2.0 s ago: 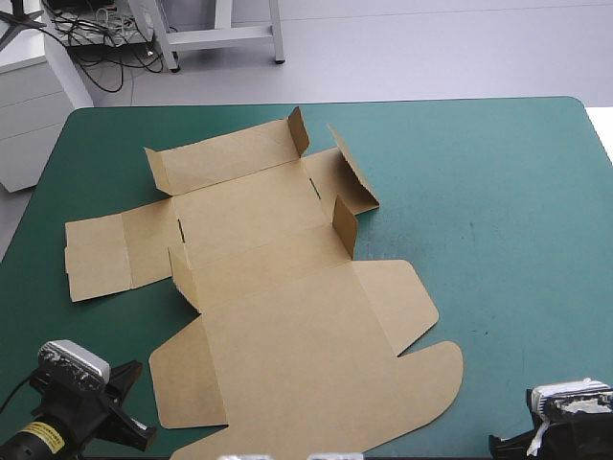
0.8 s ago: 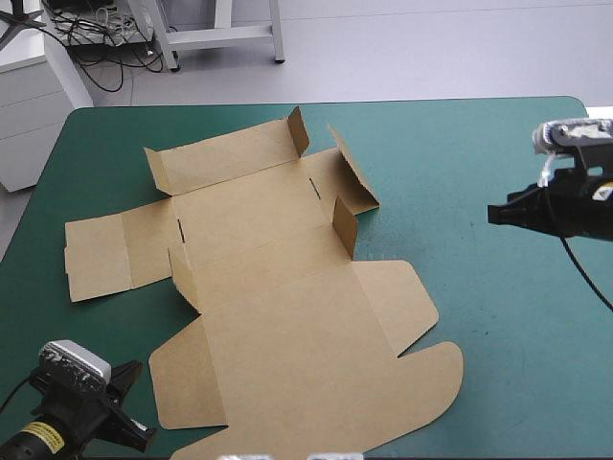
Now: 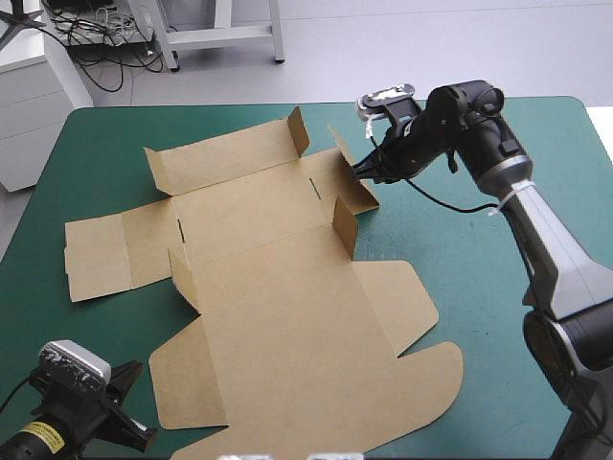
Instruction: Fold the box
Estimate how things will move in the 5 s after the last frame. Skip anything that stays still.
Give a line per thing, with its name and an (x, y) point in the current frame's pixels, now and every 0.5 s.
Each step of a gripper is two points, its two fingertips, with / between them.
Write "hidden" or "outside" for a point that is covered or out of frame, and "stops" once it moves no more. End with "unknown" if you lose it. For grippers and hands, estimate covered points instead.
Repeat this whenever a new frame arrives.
brown cardboard box: (272, 299) (272, 299) (272, 299) (272, 299) (290, 299) (292, 300) (293, 301) (296, 303) stops
right gripper: (355, 172)/(379, 178) (346, 198)/(372, 197) (336, 223)/(364, 215) (346, 229)/(356, 223) (348, 229)/(360, 223) (334, 223)/(342, 215) (319, 216)/(323, 206) (313, 220)/(316, 199) (316, 230)/(321, 191) (391, 188)/(399, 152) (534, 241)/(565, 224)

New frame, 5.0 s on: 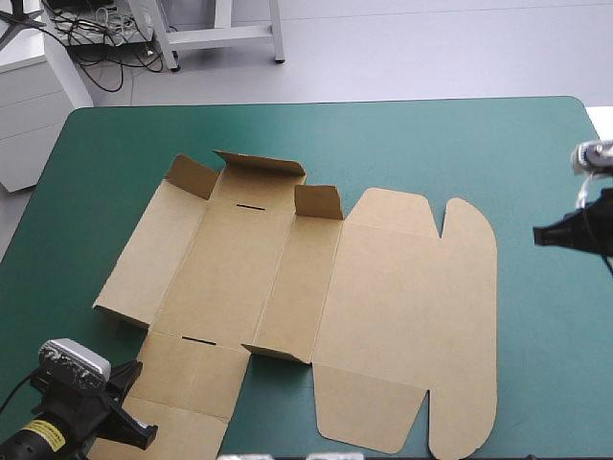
brown cardboard box: (301, 305) (301, 305) (301, 304) (301, 303) (301, 303) (301, 303) (301, 303) (302, 303) (303, 303) (326, 305) (350, 308)
left gripper: (141, 363)/(157, 428) (155, 318)/(171, 369) (144, 268)/(153, 304) (116, 215)/(114, 236) (104, 204)/(96, 221) (118, 226)/(119, 238) (142, 259)/(134, 267) (151, 269)/(142, 274) (160, 278)/(150, 280) (215, 233)/(208, 244) (272, 187)/(268, 207)
right gripper: (535, 236)/(567, 219) (507, 321)/(538, 300) (495, 356)/(527, 333) stops

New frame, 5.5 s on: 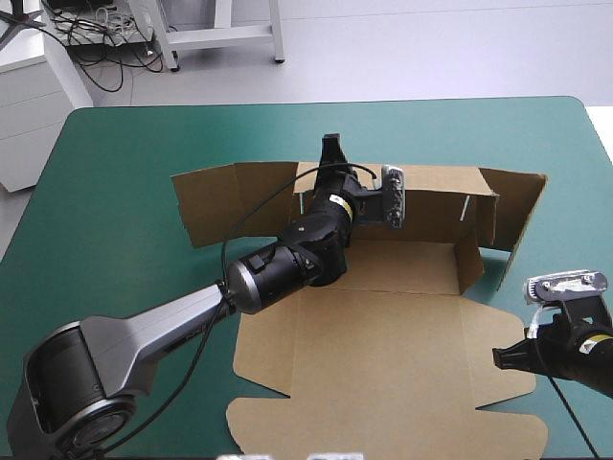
left gripper: (331, 139)/(330, 168) (339, 160)/(338, 182) (342, 165)/(341, 186) (346, 167)/(345, 186) (348, 168)/(347, 186) (351, 172)/(350, 189) stops
right gripper: (494, 358)/(526, 333) (490, 355)/(519, 332) (482, 352)/(485, 334) (471, 339)/(479, 330) (517, 272)/(525, 256) (515, 155)/(535, 143) (504, 144)/(516, 162) (496, 163)/(506, 180) (497, 198)/(506, 205) (488, 235)/(500, 230) (489, 253)/(503, 245)

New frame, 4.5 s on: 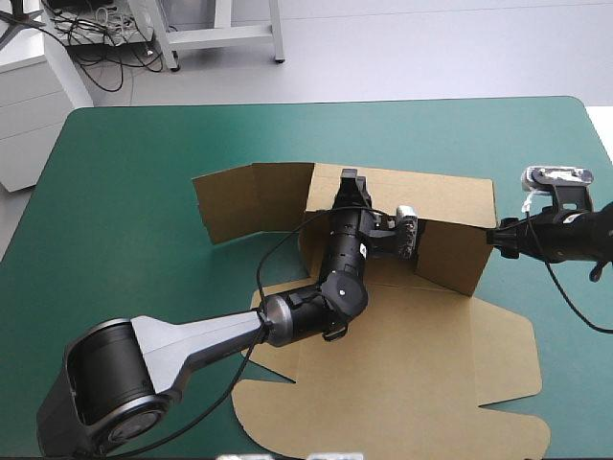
right gripper: (488, 237)/(500, 232) (489, 255)/(503, 246) (484, 261)/(497, 252) (474, 259)/(486, 252) (484, 233)/(484, 218) (510, 155)/(519, 140) (493, 146)/(501, 153) (504, 157)/(513, 167) (502, 190)/(511, 200) (497, 220)/(507, 222) (495, 243)/(502, 235)

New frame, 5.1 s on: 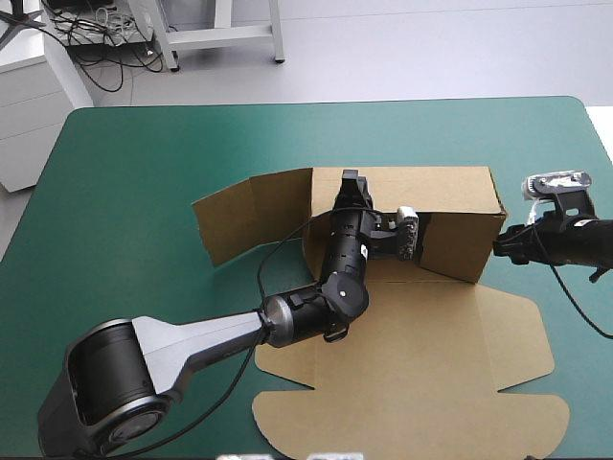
brown cardboard box: (389, 308) (390, 308) (389, 308) (389, 308) (388, 307) (389, 306) (392, 306) (388, 307) (383, 309) (379, 310) (376, 311)
left gripper: (351, 172)/(350, 190) (351, 172)/(350, 190) (351, 172)/(350, 190) (351, 172)/(350, 190) (349, 172)/(348, 190) (347, 172)/(347, 190) (345, 172)/(345, 190) (332, 168)/(345, 180) (317, 164)/(344, 169) (303, 159)/(344, 159) (172, 147)/(249, 161)
right gripper: (494, 248)/(501, 238) (492, 257)/(493, 242) (471, 243)/(471, 234) (463, 236)/(463, 229) (465, 230)/(468, 221) (463, 230)/(470, 215) (459, 233)/(470, 211) (452, 232)/(468, 212) (444, 230)/(466, 213) (437, 229)/(464, 214) (438, 228)/(466, 214)

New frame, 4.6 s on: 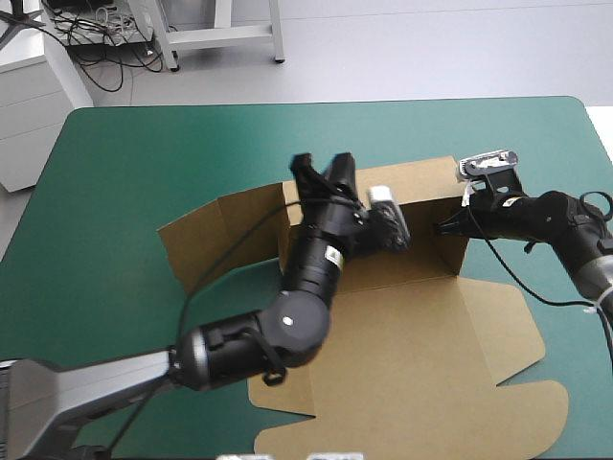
brown cardboard box: (378, 310) (376, 312) (373, 312) (373, 309) (372, 307) (370, 302) (368, 297) (368, 297) (368, 297) (367, 295) (365, 268)
left gripper: (301, 158)/(344, 157) (152, 145)/(234, 161) (27, 135)/(142, 165) (28, 139)/(142, 169) (28, 144)/(142, 173) (22, 152)/(136, 176) (12, 167)/(117, 182) (18, 181)/(93, 193) (23, 193)/(73, 202) (24, 194)/(73, 205) (28, 199)/(71, 211)
right gripper: (436, 229)/(464, 214) (438, 228)/(467, 214) (439, 225)/(468, 213) (432, 212)/(458, 203) (426, 198)/(448, 193) (417, 178)/(438, 178) (410, 162)/(436, 166) (410, 179)/(447, 178) (411, 195)/(455, 189) (420, 199)/(438, 194) (433, 176)/(449, 172)

